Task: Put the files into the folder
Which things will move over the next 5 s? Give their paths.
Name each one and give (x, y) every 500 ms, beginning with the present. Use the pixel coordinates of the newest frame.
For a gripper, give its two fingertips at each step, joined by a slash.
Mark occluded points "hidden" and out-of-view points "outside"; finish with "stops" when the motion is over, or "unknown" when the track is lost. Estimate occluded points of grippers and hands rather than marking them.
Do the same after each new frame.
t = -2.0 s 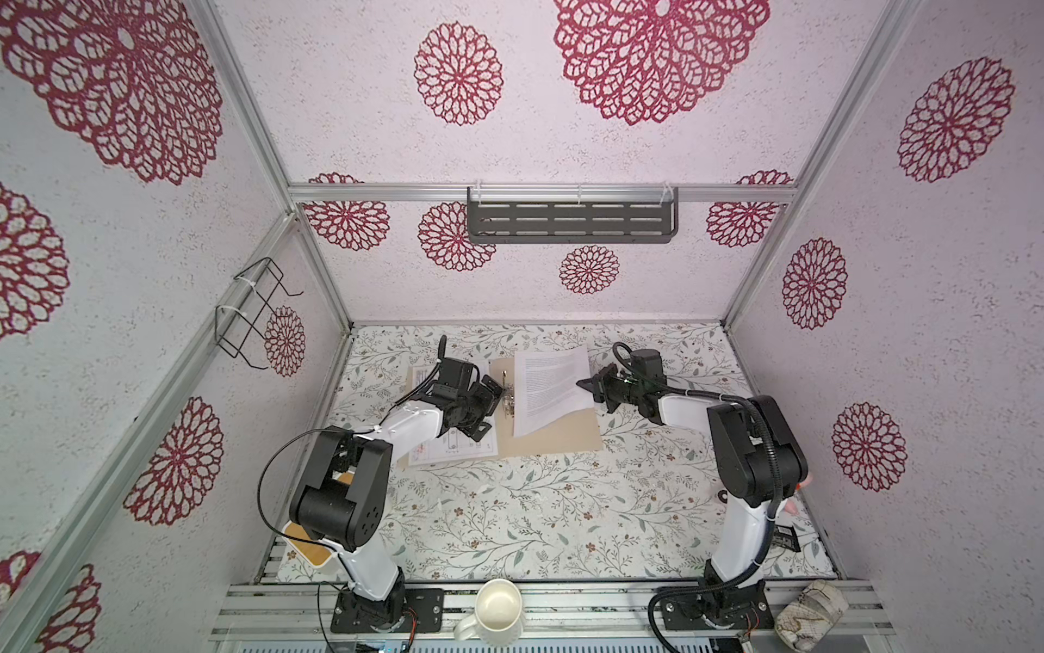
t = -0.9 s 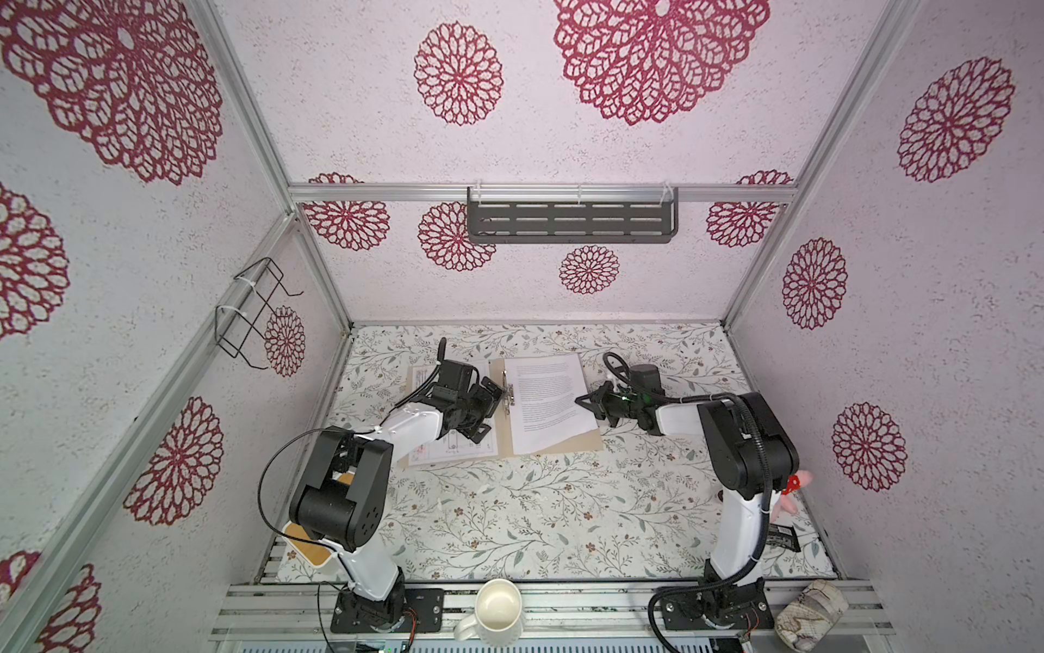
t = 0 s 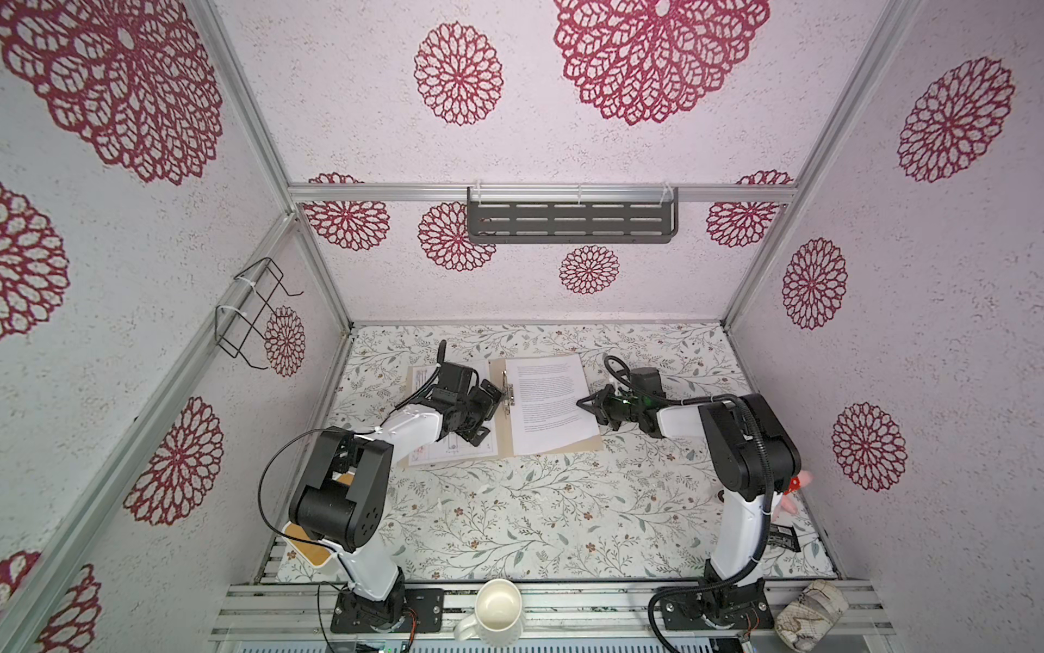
robot's left gripper: (489, 429)/(507, 397) (488, 428)/(506, 395) (486, 429)/(505, 397) (483, 402)/(503, 373) (482, 383)/(502, 358) (493, 372)/(508, 349) (500, 369)/(511, 347) (504, 368)/(514, 345) (507, 378)/(517, 356) stops
robot's right gripper: (578, 402)/(580, 406) (578, 402)/(585, 412) (581, 400)/(594, 414) (584, 394)/(600, 409) (578, 387)/(593, 400) (573, 395)/(588, 408) (570, 396)/(585, 409) (566, 395)/(581, 408) (562, 398)/(578, 411) (557, 403)/(573, 416) (547, 404)/(563, 416)

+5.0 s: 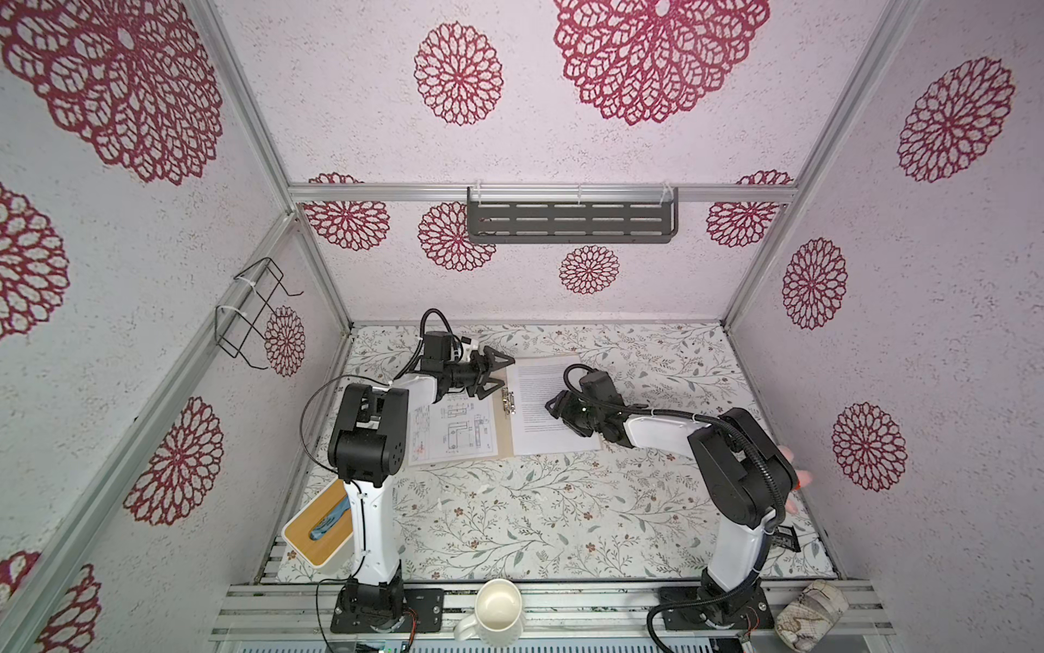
robot's left gripper: (503, 382)/(513, 361) (493, 384)/(499, 375) (494, 392)/(498, 387) (500, 393)/(503, 389) (500, 395)/(504, 390) (503, 393)/(505, 391) (506, 393)/(507, 391) (513, 398)/(515, 396) stops
robot's right gripper: (547, 404)/(563, 416) (542, 398)/(557, 410) (541, 399)/(557, 411) (542, 401)/(557, 414) (542, 401)/(557, 414) (542, 402)/(557, 414) (540, 402)/(554, 414) (526, 386)/(532, 394) (518, 399)/(523, 407) stops

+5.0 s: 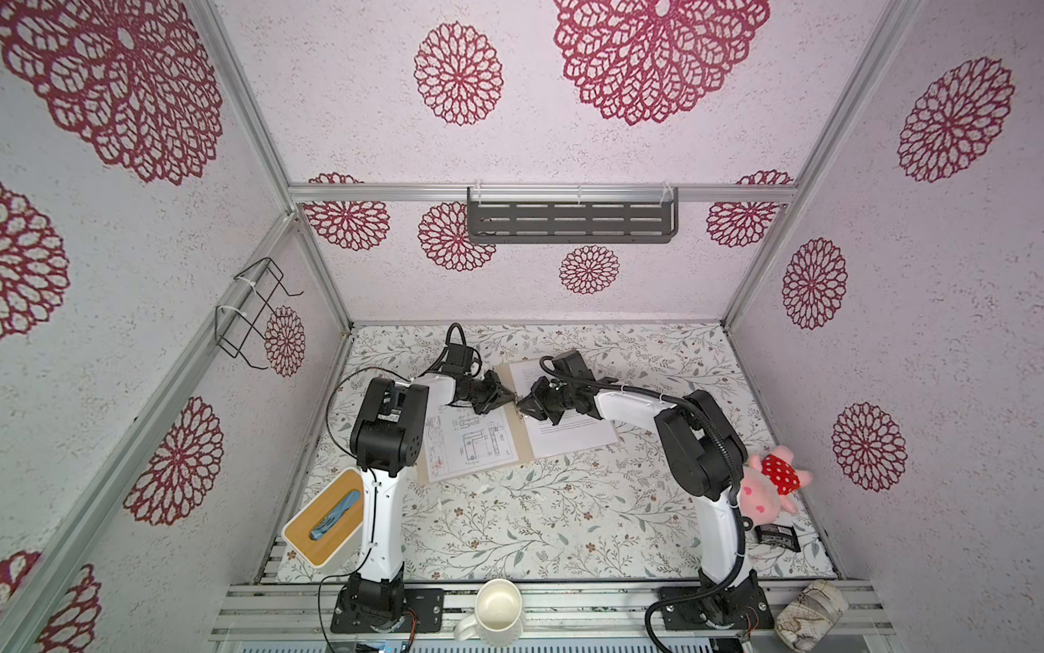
white diagram sheet: (467, 426) (467, 426) (469, 428) (470, 429) (474, 434) (478, 438) (481, 439) (481, 439) (481, 439) (487, 442) (492, 444)
robot's right gripper: (517, 404)/(520, 408) (518, 406)/(519, 408) (521, 415)/(521, 415) (523, 416)/(524, 416) (529, 418)/(530, 418) (530, 418)/(531, 418) (532, 415)/(533, 415) (534, 417)/(535, 417) (532, 415)/(534, 416) (533, 412)/(544, 419) (559, 399)/(574, 409)

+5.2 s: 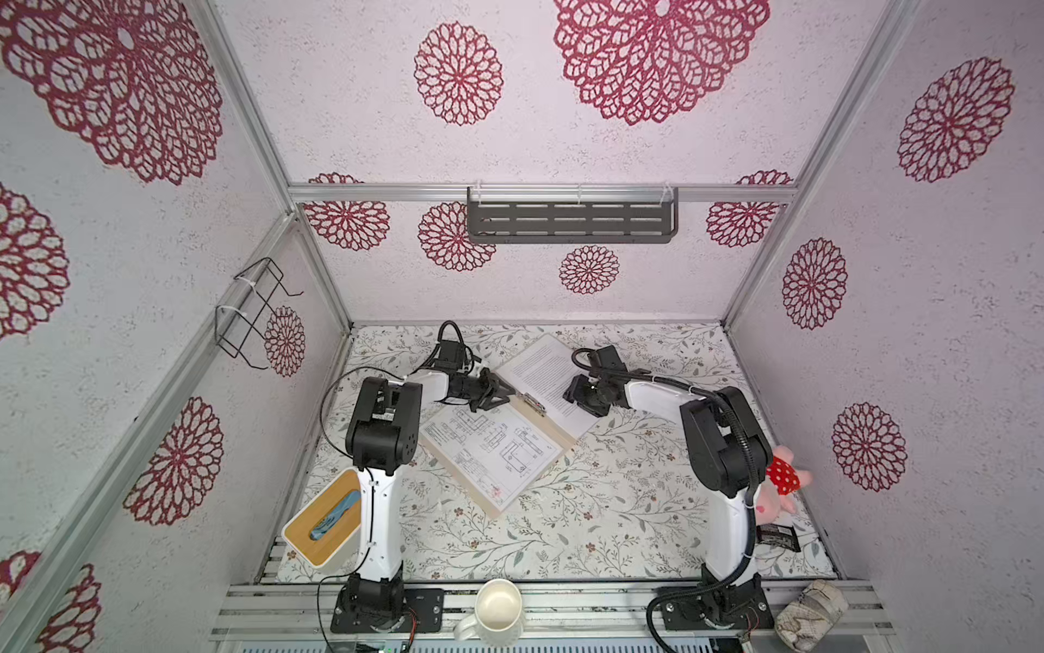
white text sheet: (561, 385) (561, 385) (561, 385) (562, 387) (567, 392) (584, 407) (586, 418) stops
white diagram sheet: (493, 444) (493, 444) (493, 444) (491, 443) (488, 440) (492, 432) (486, 424) stops
robot's left gripper: (510, 399)/(516, 392) (497, 403)/(509, 387) (461, 432)/(485, 405) (440, 463)/(465, 432) (447, 474)/(471, 442) (441, 449)/(464, 420) (432, 436)/(456, 411) (429, 437)/(454, 414) (435, 432)/(459, 410) (437, 433)/(459, 409) (444, 414)/(459, 389)
robot's right gripper: (564, 395)/(581, 404) (588, 366)/(615, 375) (597, 366)/(624, 374) (596, 373)/(619, 377) (600, 389)/(623, 393) (617, 419)/(641, 428) (614, 436)/(641, 448) (609, 415)/(636, 426) stops

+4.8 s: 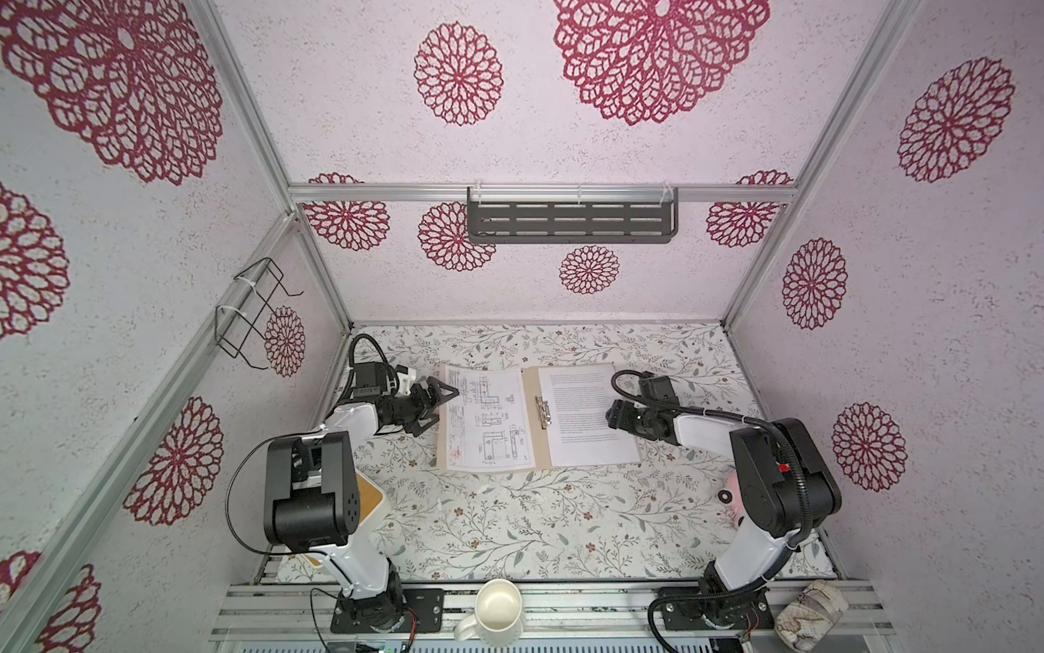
tan folder with metal clip: (535, 420) (534, 417) (535, 413) (544, 406) (556, 402) (567, 400) (573, 403) (577, 411) stops
white diagram sheet: (488, 420) (486, 416) (486, 408) (495, 397) (509, 389) hidden hidden hidden hidden hidden hidden
robot's left gripper: (442, 417)/(459, 393) (450, 419)/(463, 394) (450, 407)/(464, 383) (467, 381)/(487, 362) (500, 379)/(525, 365) (543, 372)/(572, 362) (585, 366)/(615, 358) (591, 385)/(621, 375) (566, 384)/(600, 375) (528, 391)/(565, 387) (403, 402)/(444, 396)
robot's right gripper: (606, 416)/(631, 424) (605, 416)/(630, 425) (604, 417)/(629, 425) (602, 417)/(627, 425) (601, 416)/(626, 425) (600, 416)/(625, 425) (623, 412)/(650, 425) (644, 416)/(673, 429) (668, 412)/(704, 421) (670, 419)/(711, 425) (673, 414)/(715, 420)

